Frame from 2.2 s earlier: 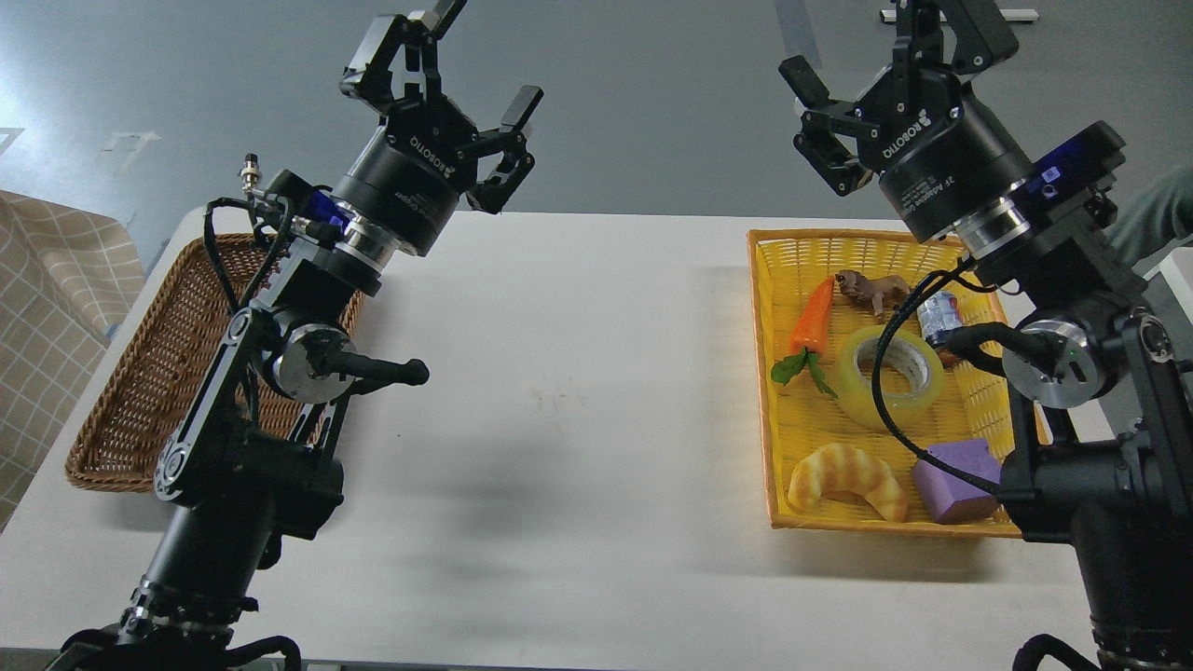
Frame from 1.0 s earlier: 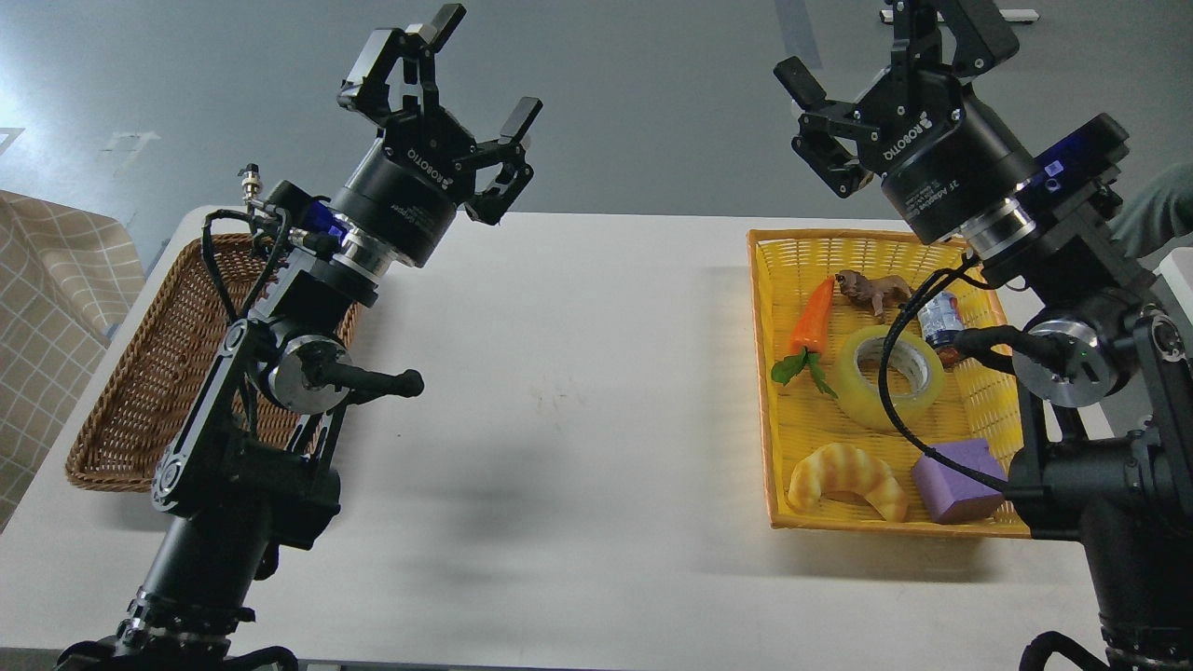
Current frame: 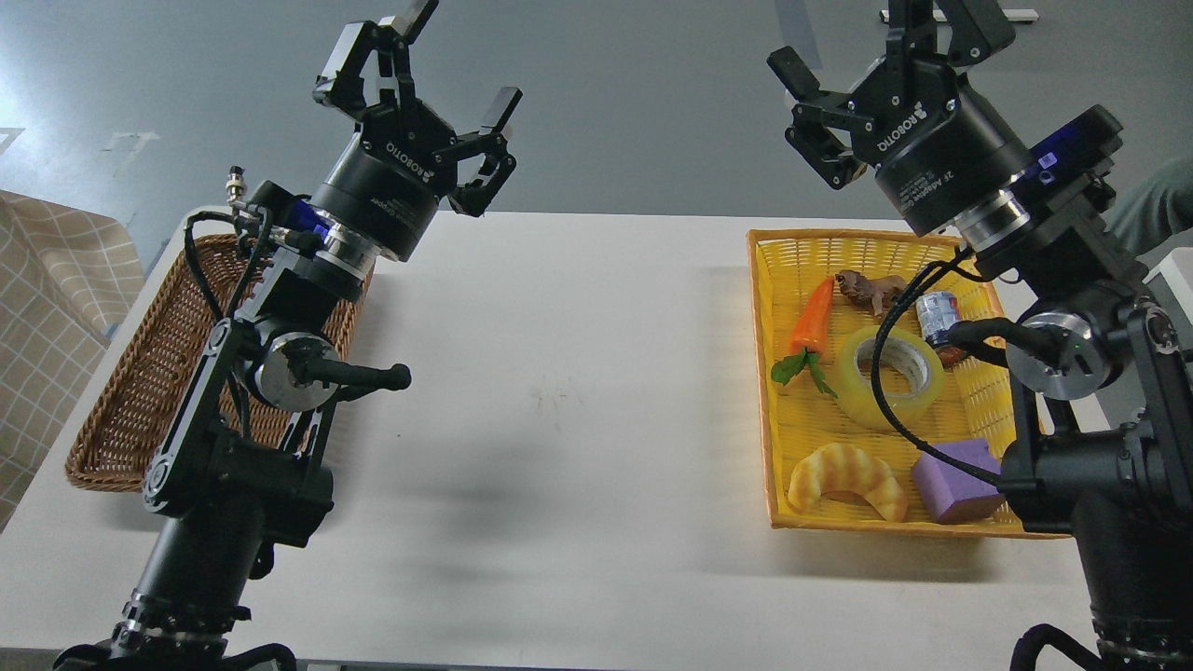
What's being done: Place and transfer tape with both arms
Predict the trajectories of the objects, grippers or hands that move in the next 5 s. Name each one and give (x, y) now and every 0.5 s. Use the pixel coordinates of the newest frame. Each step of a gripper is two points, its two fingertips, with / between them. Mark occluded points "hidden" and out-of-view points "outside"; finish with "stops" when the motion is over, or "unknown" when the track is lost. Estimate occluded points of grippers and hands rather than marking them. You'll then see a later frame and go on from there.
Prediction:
robot's left gripper: (427, 0)/(506, 84) outside/(512, 81) (418, 1)/(505, 83) (413, 14)/(500, 94) (412, 28)/(496, 106) (404, 35)/(487, 113) (404, 38)/(487, 116) (404, 52)/(486, 128) (405, 53)/(486, 129) (404, 60)/(484, 135) (403, 67)/(482, 140)
robot's right gripper: outside/(781, 45) outside/(786, 53) outside/(793, 42) (941, 45)/(954, 104) (1039, 95)/(1077, 139) (1047, 171)/(1085, 223) (988, 282)/(1072, 294) (947, 330)/(1021, 349) (910, 347)/(984, 359) (898, 358)/(956, 371) (896, 362)/(936, 372)

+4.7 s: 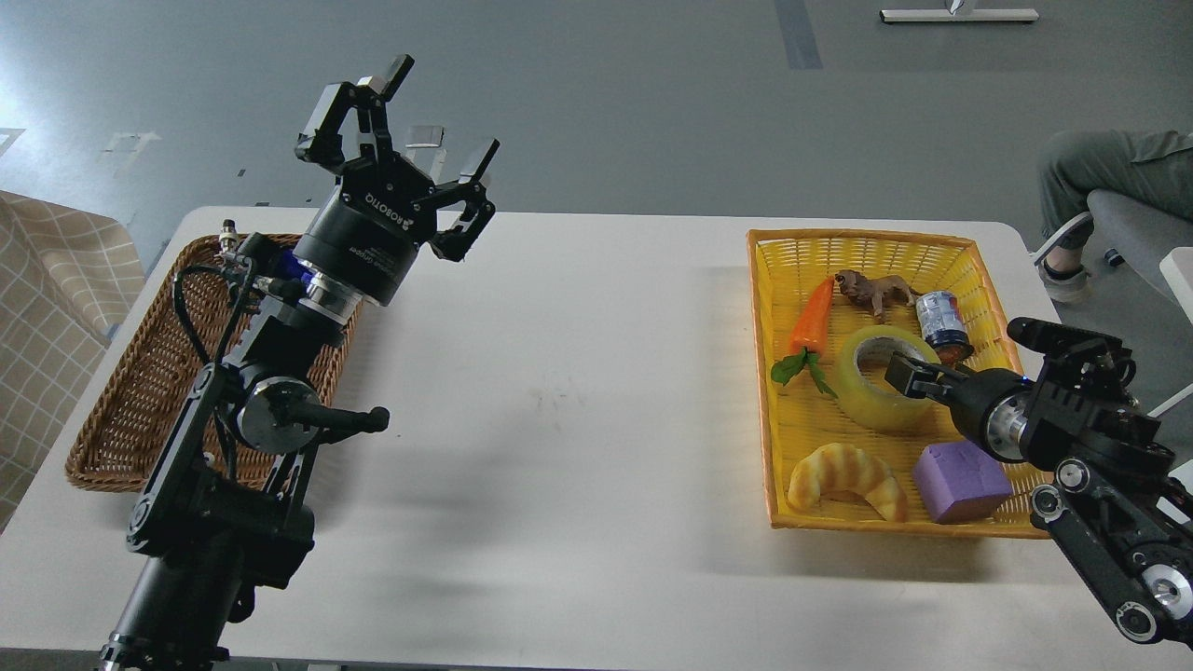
yellow tape roll: (887, 376) (887, 376) (887, 316) (886, 255) (836, 169) (723, 261) (609, 355) (582, 400) (598, 401) stops
robot's left gripper: (404, 61)/(484, 135) (392, 64)/(472, 137) (391, 65)/(470, 137) (395, 74)/(472, 145) (394, 72)/(472, 143) (371, 64)/(452, 135) (345, 67)/(427, 136) (331, 67)/(415, 136) (330, 68)/(415, 136) (325, 74)/(409, 142) (338, 45)/(421, 120)
robot's right gripper: (895, 359)/(943, 370) (901, 368)/(926, 374) (898, 373)/(911, 377) (953, 333)/(965, 336) (876, 163)/(885, 165) (623, 269)/(631, 267) (581, 363)/(589, 360) (609, 389)/(617, 385) (604, 374)/(649, 358) (610, 232)/(679, 231) outside/(703, 33)

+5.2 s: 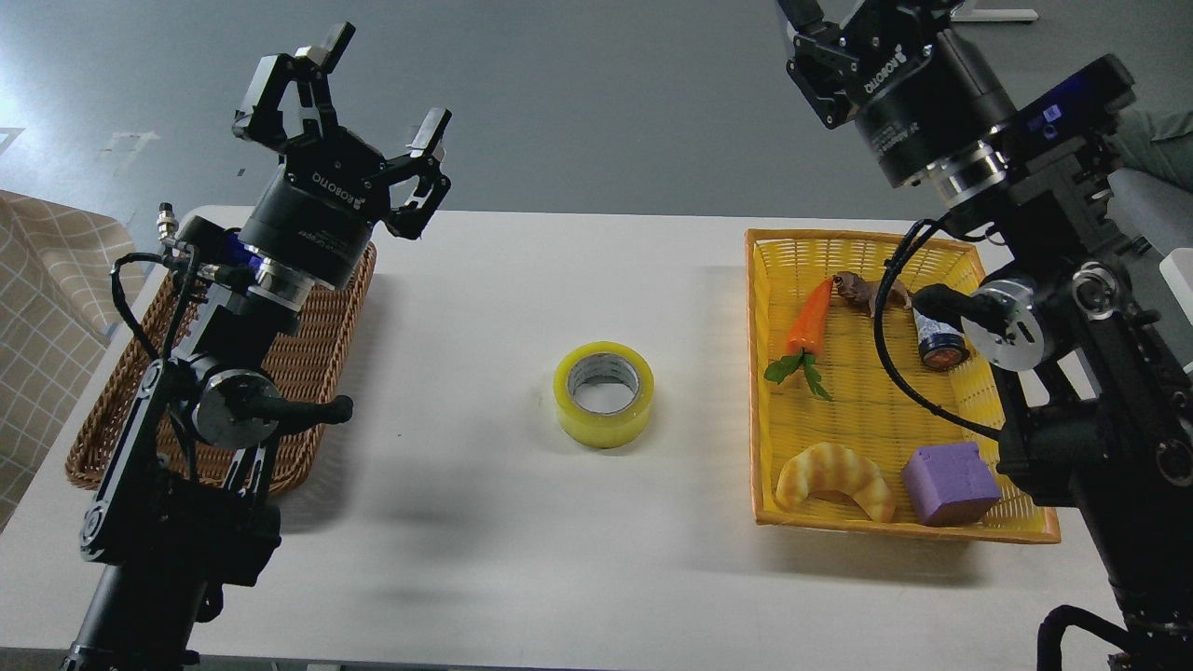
robot's left gripper: (345, 28)/(436, 105) (386, 23)/(470, 101) outside/(494, 67) (629, 208)/(576, 207) (659, 338)/(600, 304) (658, 353)/(602, 320) (635, 341)/(580, 305) (620, 348)/(565, 312) (616, 384)/(565, 344) (604, 382)/(569, 353) (596, 369)/(579, 355)
robot's right gripper: outside outside outside outside outside outside/(876, 15) outside/(887, 13) outside/(888, 24) outside/(898, 37) outside/(904, 47) outside/(917, 63)

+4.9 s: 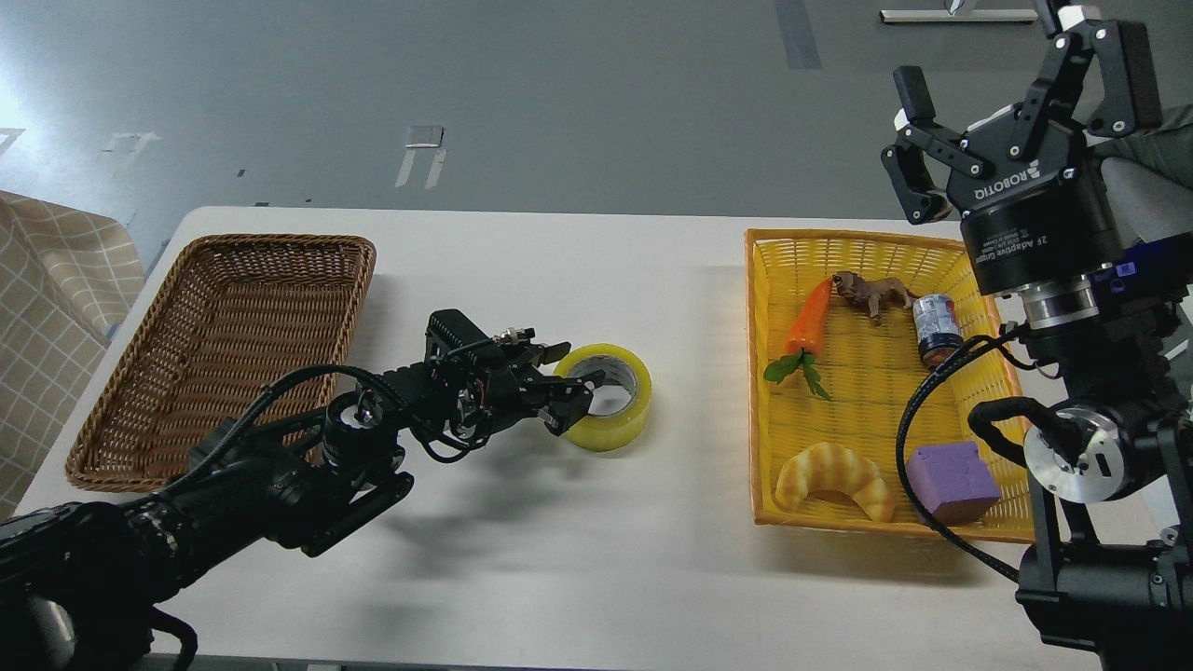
yellow tape roll: (602, 395) (606, 391) (619, 352) (511, 239) (343, 257) (234, 289) (223, 320) (213, 346) stops
robot's left gripper: (598, 374)/(576, 356) (589, 351)/(589, 351) (601, 312)/(601, 312) (490, 194)/(490, 194) (259, 175)/(259, 175) (196, 258)/(196, 258) (201, 304)/(199, 303) (197, 312)/(124, 295) (225, 196)/(157, 194) outside/(415, 43) outside/(530, 7)
robot's right gripper: outside/(914, 62) outside/(922, 79) (1056, 4)/(929, 86) outside/(919, 68) outside/(907, 77) outside/(895, 82) (1009, 1)/(893, 86) (1005, 10)/(891, 95) (1000, 13)/(887, 97) (985, 7)/(879, 95) outside/(859, 24)

